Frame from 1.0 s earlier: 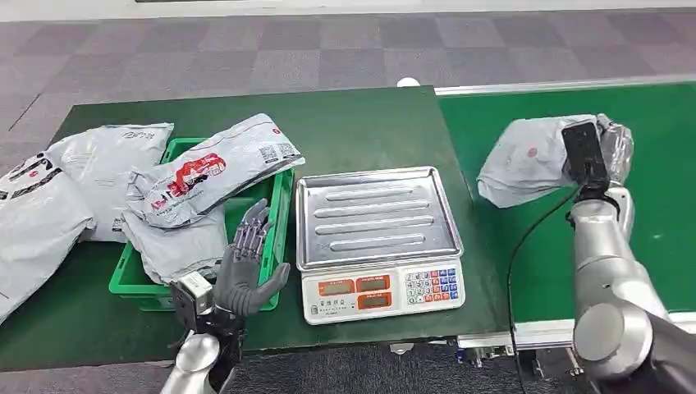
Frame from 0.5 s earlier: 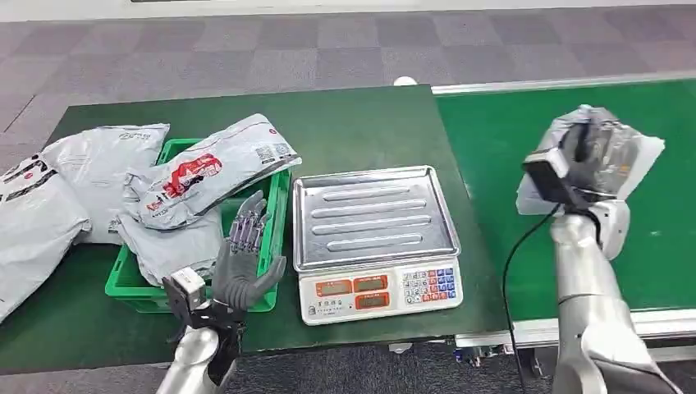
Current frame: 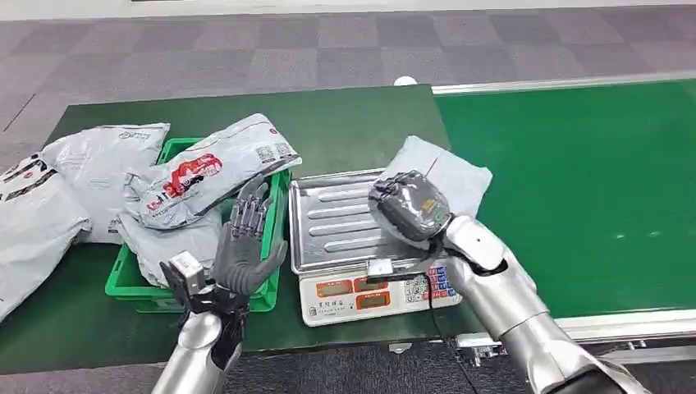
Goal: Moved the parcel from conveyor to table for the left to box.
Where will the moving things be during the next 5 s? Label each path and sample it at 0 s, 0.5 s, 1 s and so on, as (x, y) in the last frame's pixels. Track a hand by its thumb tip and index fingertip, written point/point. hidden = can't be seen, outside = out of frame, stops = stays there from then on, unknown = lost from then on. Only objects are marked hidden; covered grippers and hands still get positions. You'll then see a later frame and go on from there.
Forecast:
grey plastic parcel with small red print: (431, 195) (395, 217) (391, 220) (388, 223) (387, 226) (388, 227) (388, 228) (391, 237) (396, 253) (392, 253) (388, 252)
left robot hand: (284, 243)/(264, 180) (288, 235)/(269, 174) (291, 238)/(273, 177) (293, 237)/(274, 176) (301, 234)/(282, 174) (316, 236)/(295, 173) (330, 237)/(308, 172) (360, 248)/(345, 189) (398, 267)/(401, 224) (386, 255)/(389, 223) (374, 244)/(378, 222)
right robot hand: (387, 216)/(373, 196) (353, 239)/(338, 222) (350, 246)/(335, 210) (352, 260)/(349, 192) (361, 270)/(377, 191) (371, 275)/(386, 185) (382, 280)/(396, 178) (388, 278)/(406, 169) (388, 268)/(416, 159) stops

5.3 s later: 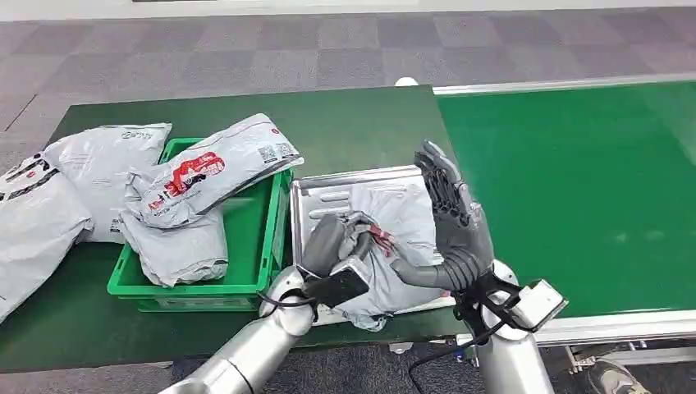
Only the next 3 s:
grey plastic parcel with small red print: (385, 251) (265, 209) (238, 223) (248, 236) (246, 238) (241, 251) (241, 251)
left robot hand: (367, 237)/(371, 222) (232, 194)/(228, 181) (207, 193)/(209, 180) (229, 206)/(229, 186) (222, 207)/(150, 151) (126, 187)/(1, 196) (107, 182)/(0, 212)

